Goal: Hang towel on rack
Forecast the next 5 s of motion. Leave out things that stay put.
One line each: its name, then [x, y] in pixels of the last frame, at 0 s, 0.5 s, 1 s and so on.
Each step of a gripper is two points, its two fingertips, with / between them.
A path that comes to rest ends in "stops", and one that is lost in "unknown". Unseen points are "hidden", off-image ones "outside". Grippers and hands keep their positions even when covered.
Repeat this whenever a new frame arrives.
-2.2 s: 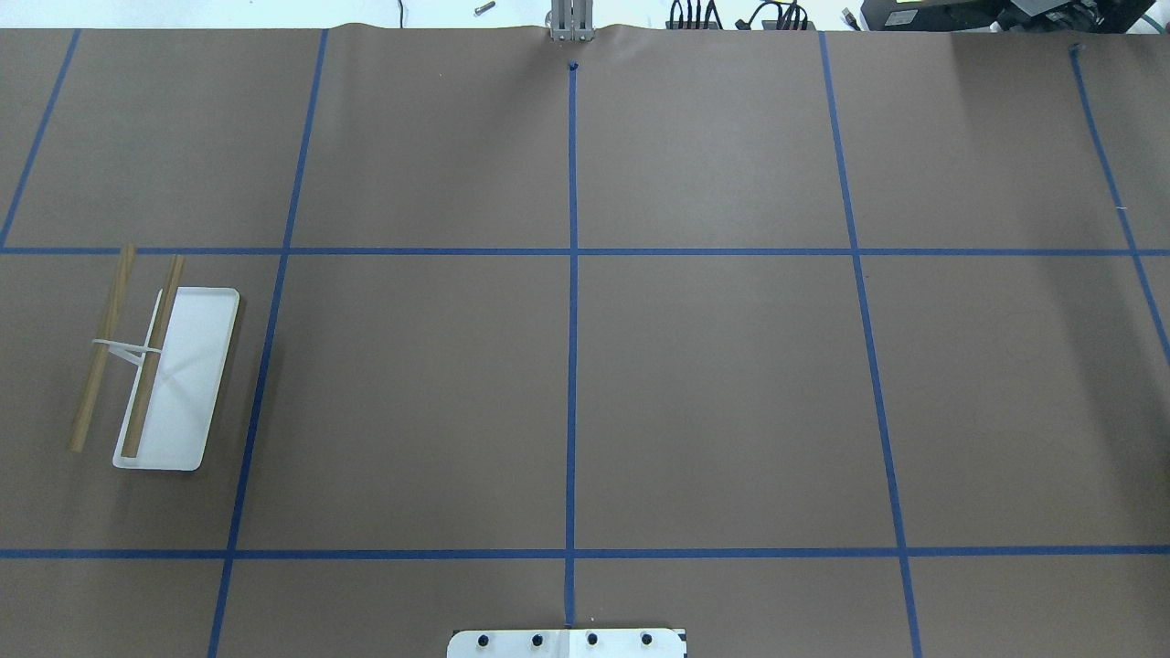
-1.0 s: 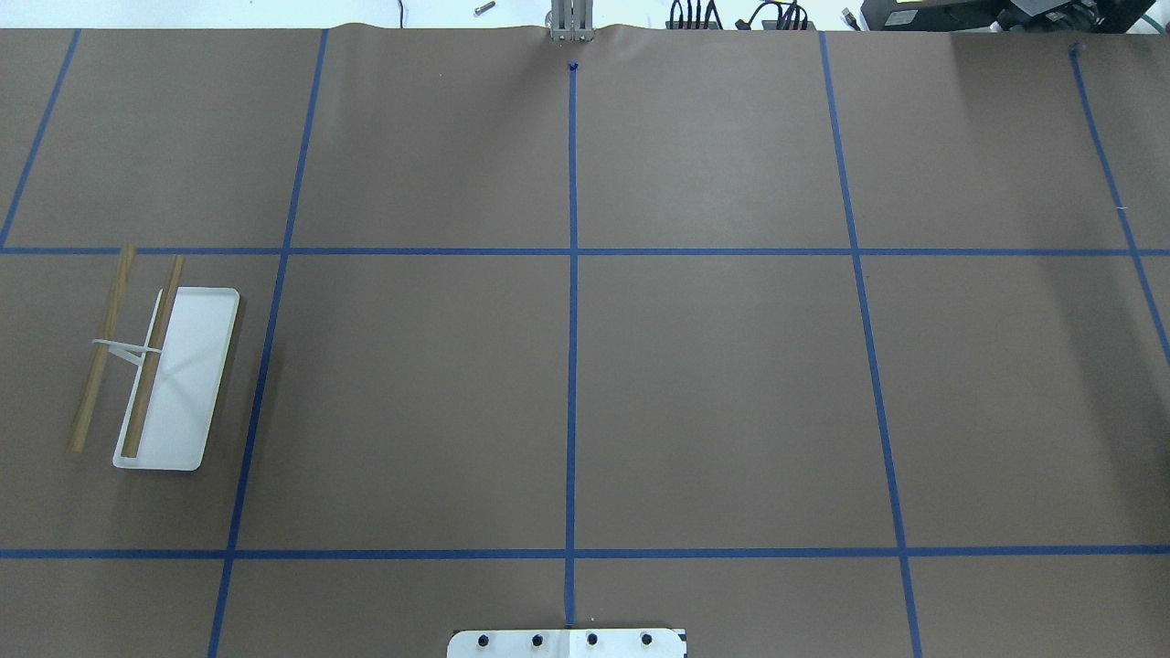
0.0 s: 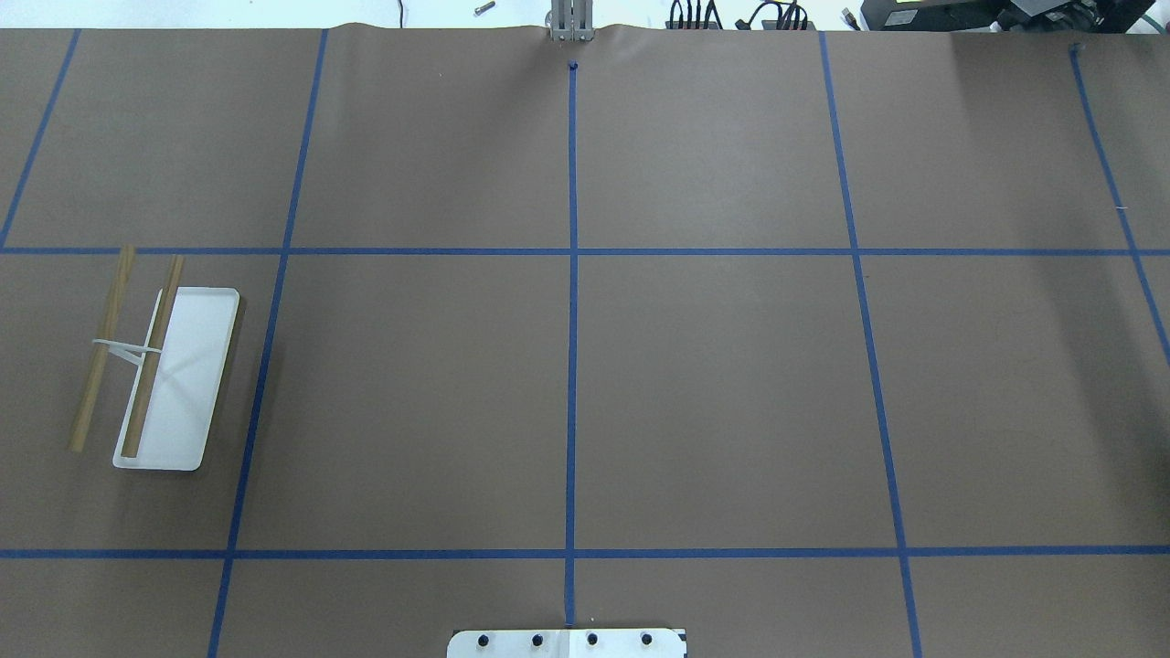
robot's left gripper: outside outside outside outside outside outside outside outside outside outside/[52, 95] [174, 132]/[242, 111]
robot's right gripper: outside outside outside outside outside outside outside outside outside outside [1159, 63]/[1160, 62]

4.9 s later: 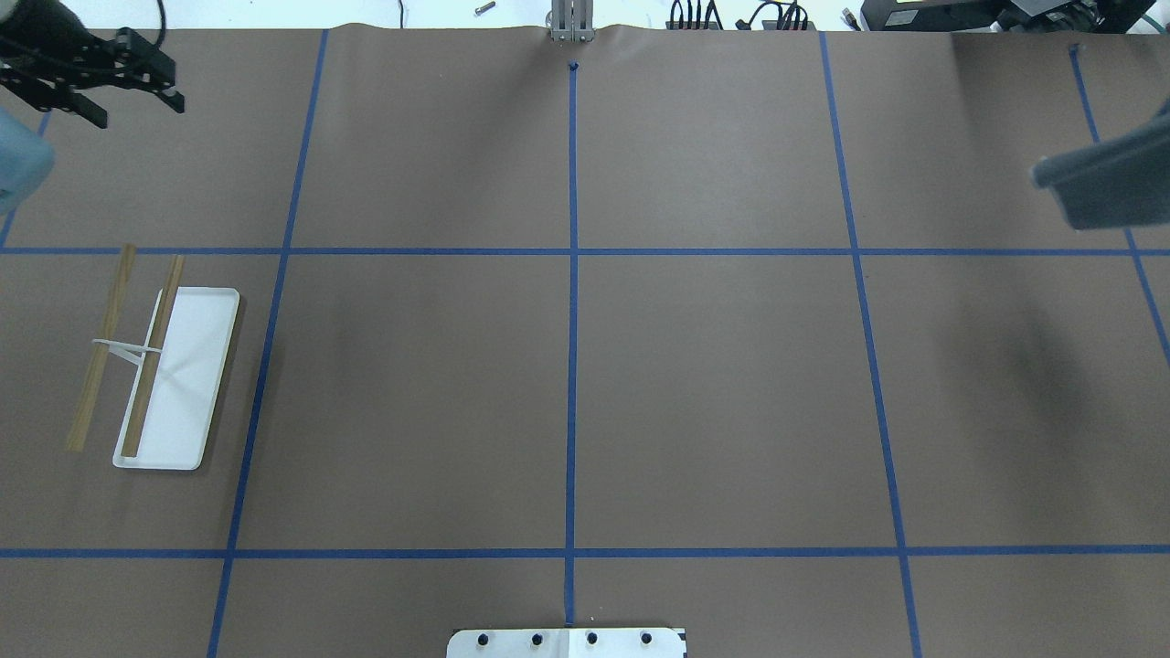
dark grey towel: [1117, 181] [926, 152] [784, 219] [689, 270] [672, 265] [666, 269] [663, 274] [666, 278] [666, 280] [642, 262] [587, 242]
robot's left gripper: [139, 125]/[209, 109] [298, 146]/[359, 106] [417, 160]/[474, 104] [499, 189]/[554, 126] [574, 195]/[625, 128] [597, 193]/[646, 124] [627, 209]/[676, 141] [651, 199]/[680, 160] [665, 183]/[667, 181] [658, 180]/[660, 178] [586, 171]/[588, 169]
robot's right gripper: outside [973, 69]/[975, 68] [782, 174]/[784, 173] [707, 200]/[709, 199] [688, 194]/[690, 193] [676, 196]/[678, 195] [675, 193]/[678, 192] [675, 195]/[677, 194] [679, 199]/[681, 198] [701, 233]/[739, 211] [823, 265]/[908, 218]

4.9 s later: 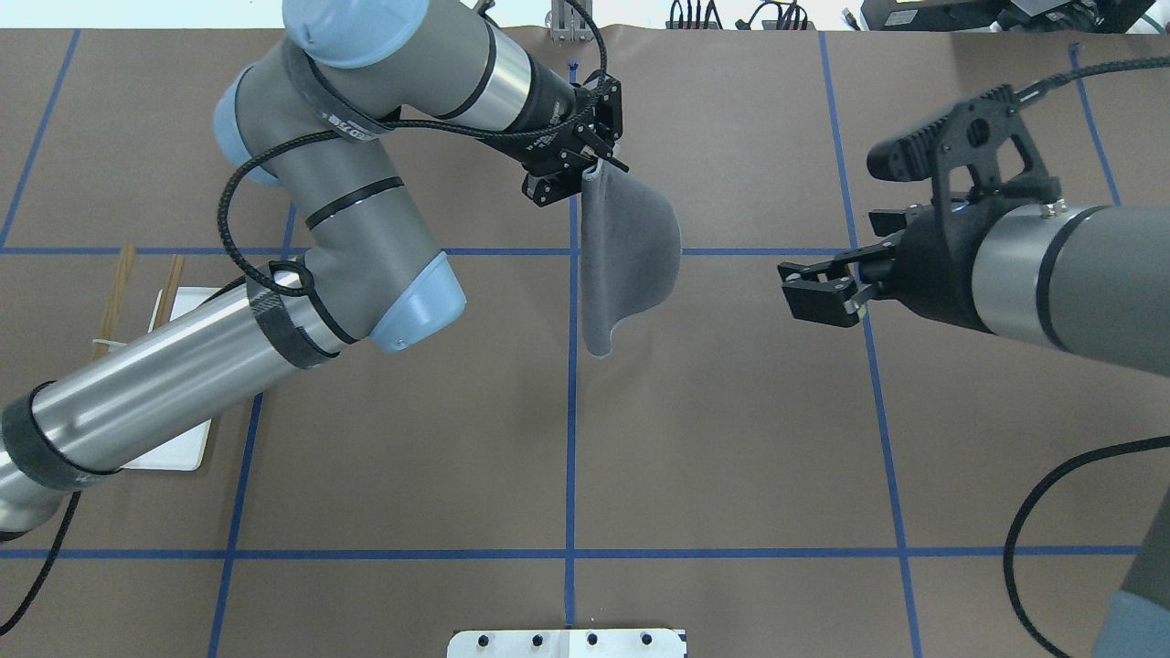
dark grey towel: [623, 249] [457, 222] [354, 230] [284, 264] [214, 298] [164, 327] [147, 345] [126, 349] [113, 344] [112, 342] [122, 345]
robot's left gripper: [614, 172]/[615, 170] [454, 164]/[455, 162] [294, 139]/[295, 137] [160, 178]/[161, 176] [96, 235]/[97, 233] [120, 269]/[121, 266] [75, 301]/[76, 299] [32, 315]/[33, 313] [2, 320]/[3, 318] outside/[5, 310] outside/[8, 269]
robot's right gripper: [784, 270]/[867, 221] [1036, 225]/[1134, 172] [1155, 209]/outside [1167, 215]/outside stops

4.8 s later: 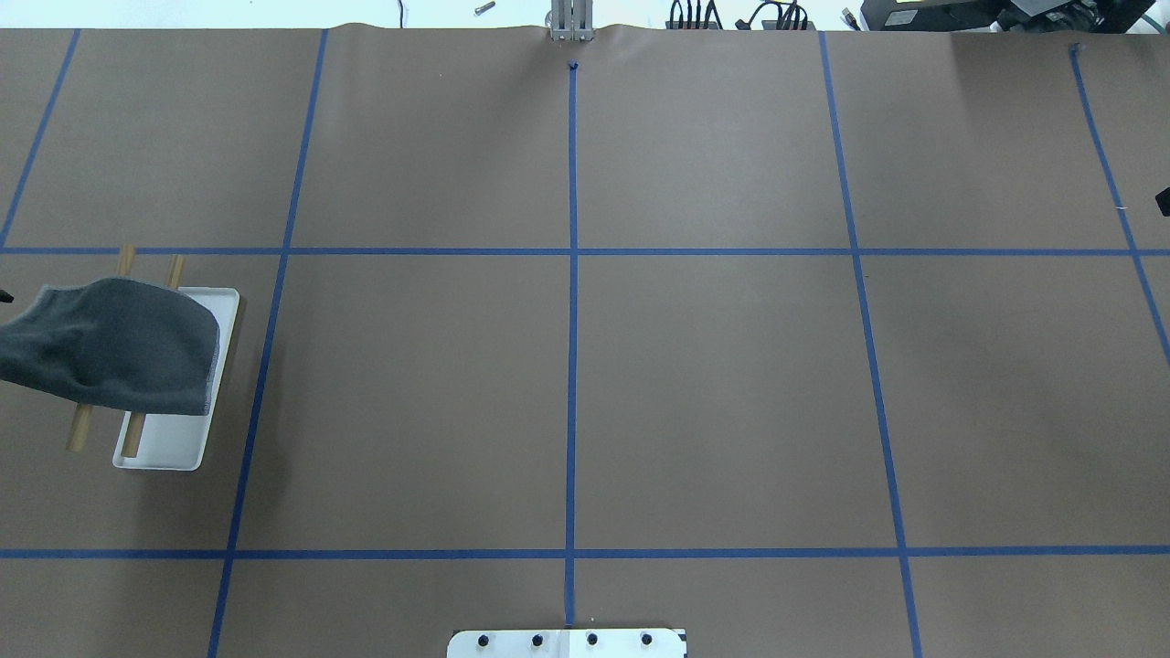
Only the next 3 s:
dark grey towel: [115, 344] [130, 347] [144, 349] stops
robot's left gripper: outside/[8, 287] outside/[11, 274] outside outside outside outside outside
robot's right gripper: [1168, 207]/outside outside outside outside outside outside outside

